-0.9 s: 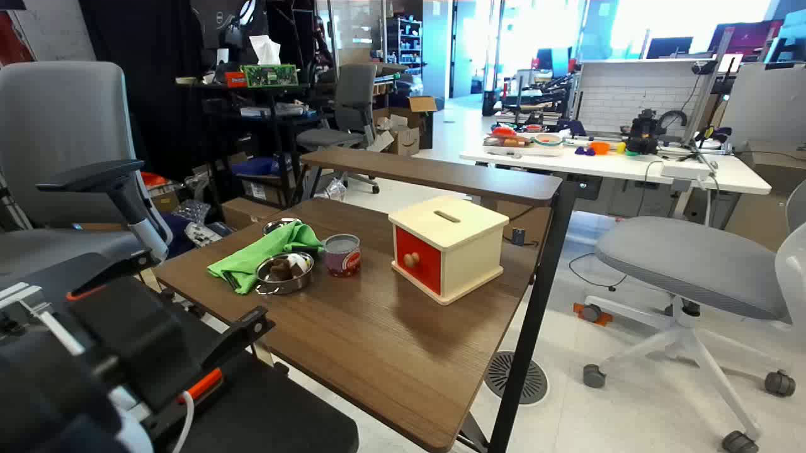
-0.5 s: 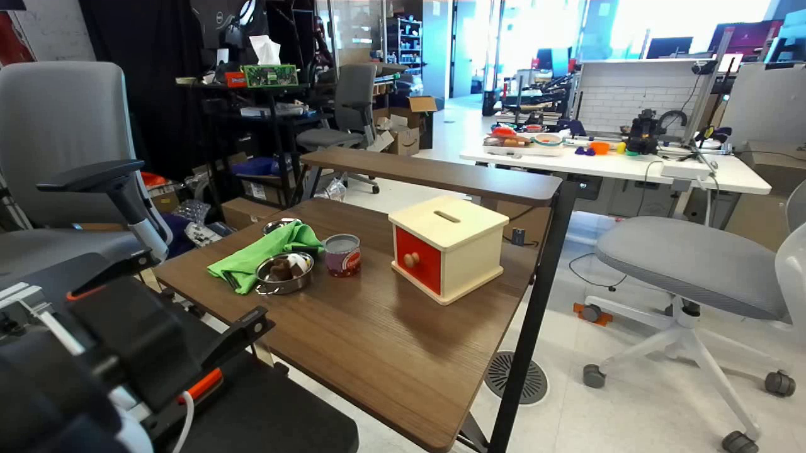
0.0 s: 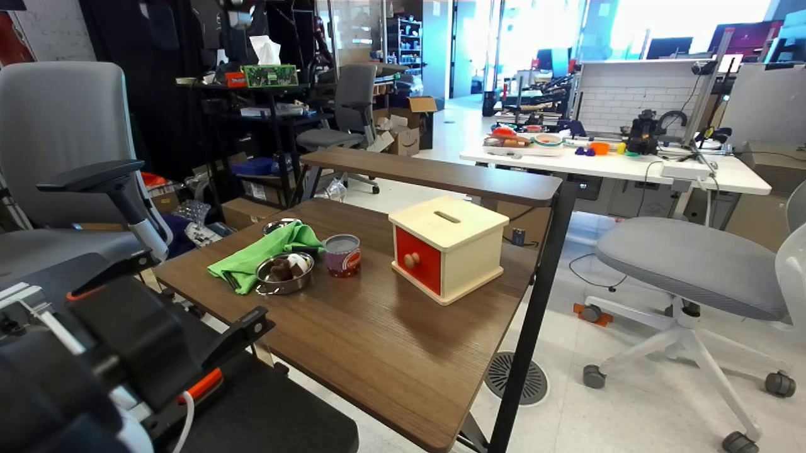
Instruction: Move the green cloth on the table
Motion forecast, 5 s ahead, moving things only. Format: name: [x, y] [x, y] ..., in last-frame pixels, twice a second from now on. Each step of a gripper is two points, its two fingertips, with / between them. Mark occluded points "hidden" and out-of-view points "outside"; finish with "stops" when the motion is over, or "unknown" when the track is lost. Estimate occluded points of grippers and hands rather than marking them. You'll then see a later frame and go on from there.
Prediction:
green cloth: [262, 254] [262, 254] [262, 254] [262, 254] [262, 254] [262, 254] [262, 254] [263, 252] [265, 248] [258, 247] [247, 248]
gripper: [236, 55]/[172, 47] [229, 132]/[175, 121] [236, 201]/[187, 192] [232, 255]/[186, 247] [230, 270]/[186, 263] [235, 268]/[191, 261] [243, 256]/[201, 251] [238, 272]/[196, 270] [238, 271]/[208, 270] [220, 271]/[214, 271] [185, 249]/[185, 249]

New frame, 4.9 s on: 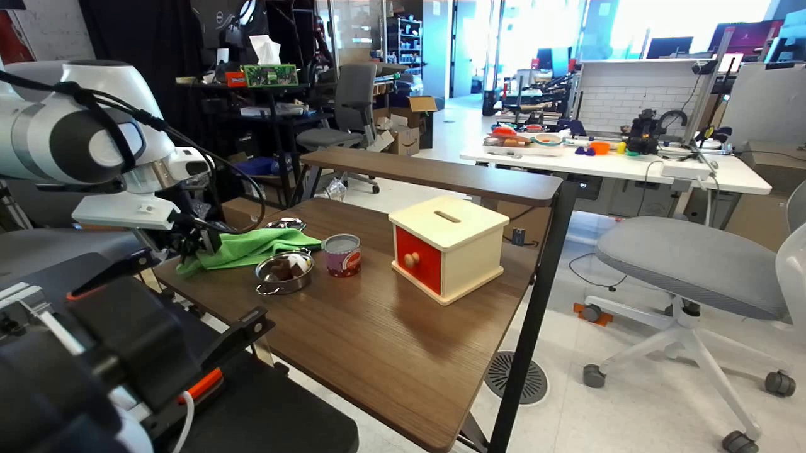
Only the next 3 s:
green cloth: [248, 249] [243, 245] [239, 241] [234, 237] [238, 249] stops
gripper: [194, 260]/[194, 260] [170, 217]/[170, 217] [190, 197]/[190, 197] [241, 213]/[241, 213] [271, 244]/[271, 244] [277, 246]/[274, 246] [291, 248]/[268, 244]

